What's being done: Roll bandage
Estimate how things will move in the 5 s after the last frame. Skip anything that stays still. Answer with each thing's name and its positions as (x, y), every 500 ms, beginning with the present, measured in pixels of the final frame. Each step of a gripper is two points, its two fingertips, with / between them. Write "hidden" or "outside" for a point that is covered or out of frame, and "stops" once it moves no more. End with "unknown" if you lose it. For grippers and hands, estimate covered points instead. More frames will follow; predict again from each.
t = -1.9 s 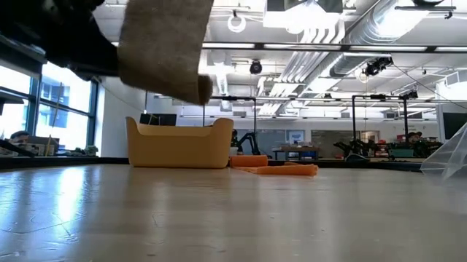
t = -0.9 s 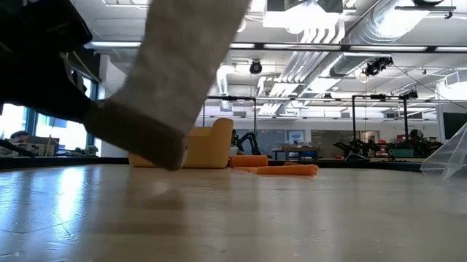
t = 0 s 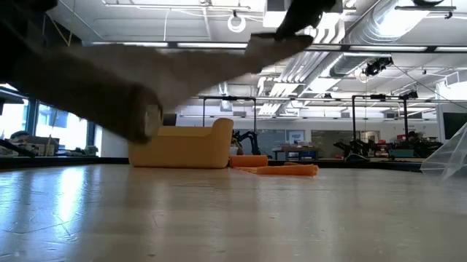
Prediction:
brown elastic bandage: (128, 86) (135, 102) (142, 86) (149, 71) (164, 58) (210, 58) (178, 92) (146, 125) (153, 102) (161, 78) (168, 55)
robot's left gripper: (58, 84)/(57, 83) (66, 143)/(65, 142) (43, 105)/(41, 104) (52, 4)/(50, 2) outside outside (150, 42)/(150, 42) (135, 83)/(136, 84) (129, 90)/(130, 90) (132, 90)/(133, 90) (128, 62)/(128, 62)
robot's right gripper: (276, 41)/(276, 41) outside outside (273, 67)/(273, 67) (266, 73)/(267, 80) outside outside/(236, 6) (150, 159)/(155, 157) (169, 167)/(169, 167) outside outside

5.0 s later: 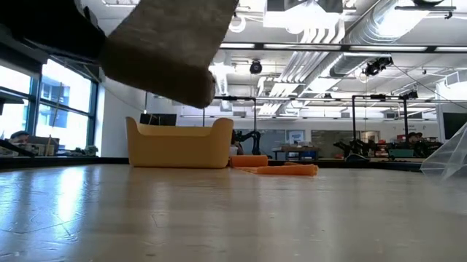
brown elastic bandage: (168, 55) (161, 46) (157, 51) (171, 109) (168, 142) (162, 149) (174, 116) (174, 67) (179, 58) (191, 71) (191, 71)
robot's left gripper: (128, 62)/(128, 62) (100, 7)/(99, 5) (103, 12)/(102, 10) (148, 64)/(148, 63) (151, 121)/(152, 121) (144, 131)/(144, 131) (142, 136)/(142, 135) (135, 65)/(134, 64) (131, 47)/(131, 46) (148, 58)/(148, 57) (149, 58)/(149, 56)
robot's right gripper: outside (228, 86)/(228, 86) (229, 111)/(231, 118) (259, 52)/(255, 63) (193, 131)/(196, 130) (161, 193)/(162, 191) (178, 43)/(178, 43) (196, 64)/(196, 64) (199, 101)/(201, 106) (226, 123)/(230, 132) (218, 119)/(224, 129)

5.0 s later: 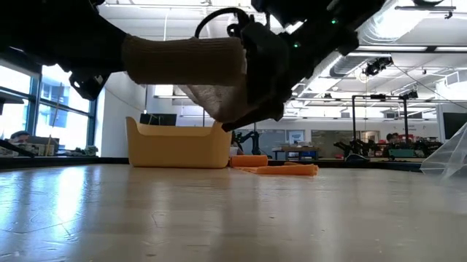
brown elastic bandage: (191, 71) (189, 68) (186, 64) (184, 63) (182, 64) (180, 69) (174, 154) (187, 29) (184, 0) stops
robot's left gripper: (149, 58)/(149, 56) (148, 57)/(148, 56) (148, 57)/(147, 56) (147, 58)/(147, 57) (147, 58)/(146, 57) (143, 62)/(143, 60) (149, 144)/(149, 143) (155, 27)/(155, 25) outside stops
robot's right gripper: (218, 119)/(224, 129) (213, 116)/(222, 130) (205, 103)/(214, 117) (211, 87)/(216, 116) (209, 91)/(215, 118) (263, 103)/(268, 111) (265, 111)/(261, 120) (218, 87)/(230, 94) (194, 25)/(211, 39) outside (193, 1)/(194, 2)

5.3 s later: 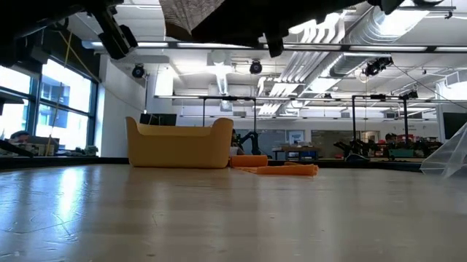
brown elastic bandage: (188, 0) (179, 9) (181, 49) (184, 89) (188, 121) (196, 124) (208, 124) (219, 116) (214, 95) (209, 80) (205, 66)
robot's left gripper: outside (152, 13)/(151, 11) (150, 47)/(149, 45) (156, 72)/(156, 70) (159, 114)/(159, 113) (164, 131)/(164, 130) (175, 120)/(175, 120) (187, 98)/(186, 99) (180, 84)/(179, 85) (174, 79)/(172, 80) (167, 50)/(165, 50)
robot's right gripper: (194, 38)/(194, 38) (192, 14)/(192, 14) (183, 26)/(183, 26) (183, 61)/(191, 73) (194, 161)/(208, 169) (250, 145)/(256, 154) (201, 33)/(205, 57) (209, 91)/(211, 117) (203, 92)/(200, 113) (203, 77)/(201, 105) (194, 51)/(189, 84)

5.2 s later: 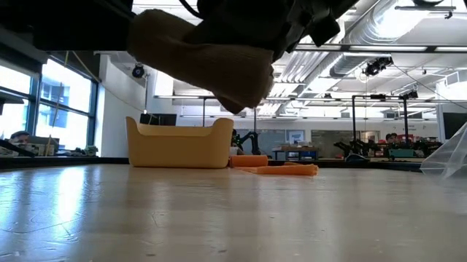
brown elastic bandage: (203, 60) (189, 95) (176, 130) (162, 164) stops
clear plastic zip bag: (456, 159) (456, 159) (456, 159) (456, 159) (456, 159) (456, 159) (408, 168) (367, 171) (332, 164) (300, 162) (279, 163)
robot's left gripper: (167, 43)/(166, 43) (136, 78)/(125, 80) (102, 85)/(93, 82) (95, 66)/(84, 60) (81, 88)/(70, 78) (92, 41)/(79, 24) (92, 22)/(76, 3) (93, 23)/(77, 3) (102, 27)/(88, 9) (122, 33)/(114, 18) (122, 33)/(113, 18)
robot's right gripper: (190, 45)/(185, 68) (201, 102)/(200, 107) (160, 137)/(162, 139) (160, 139)/(166, 140) (300, 114)/(276, 116) outside (340, 143)/(333, 134) outside/(291, 30) (410, 132)/(400, 108) outside/(422, 125) (334, 126)/(322, 118)

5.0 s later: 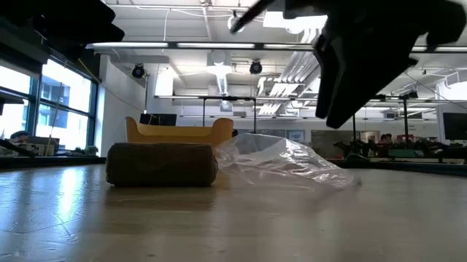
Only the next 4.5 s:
clear plastic zip bag: (279, 163) (265, 139) (251, 115) (237, 102) (224, 105) (201, 113) (209, 118) (204, 116) (192, 123) (186, 118)
robot's left gripper: (122, 33)/(113, 18) (122, 33)/(113, 18) (127, 33)/(119, 18) (177, 19)/(176, 10) (204, 24)/(207, 23) (203, 37)/(204, 36) (194, 74)/(193, 76) (191, 81)/(189, 84) (177, 98)/(177, 98) (164, 93)/(164, 93)
robot's right gripper: (334, 126)/(322, 118) (351, 185)/(326, 164) (313, 130)/(313, 130) (256, 73)/(256, 73) (240, 80)/(240, 80) (221, 94)/(221, 94) (213, 97)/(213, 97) (204, 91)/(204, 91) (199, 89)/(199, 89) (194, 76)/(196, 77)

